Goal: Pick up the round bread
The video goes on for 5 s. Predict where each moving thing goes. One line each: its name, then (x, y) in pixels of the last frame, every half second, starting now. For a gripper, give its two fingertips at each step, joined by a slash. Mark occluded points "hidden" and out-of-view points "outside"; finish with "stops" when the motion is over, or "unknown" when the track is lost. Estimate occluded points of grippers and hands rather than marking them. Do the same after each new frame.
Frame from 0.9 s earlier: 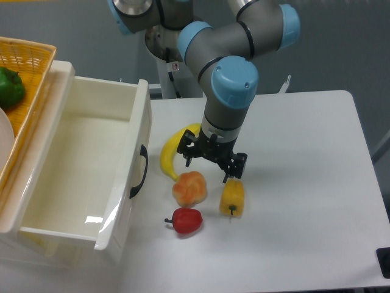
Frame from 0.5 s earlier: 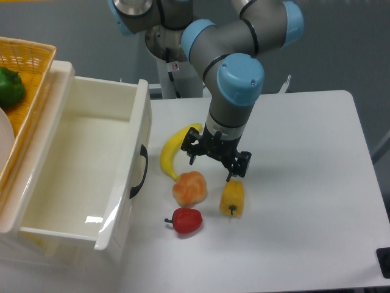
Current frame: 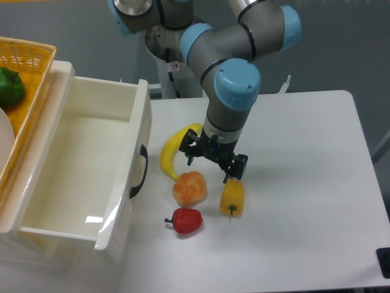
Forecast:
round bread: (190, 188) (190, 188) (190, 188) (190, 188) (190, 188) (190, 188) (190, 188) (188, 190) (188, 192) (191, 187) (195, 182)
gripper: (223, 180)/(190, 164) (218, 180)/(187, 164) (216, 185)/(186, 169) (209, 192)/(182, 175) (205, 194)/(179, 177) (202, 195)/(176, 178) (199, 197)/(173, 181) (194, 197)/(178, 188) (188, 195)/(188, 195) (191, 192)/(191, 192) (194, 183)/(194, 183)

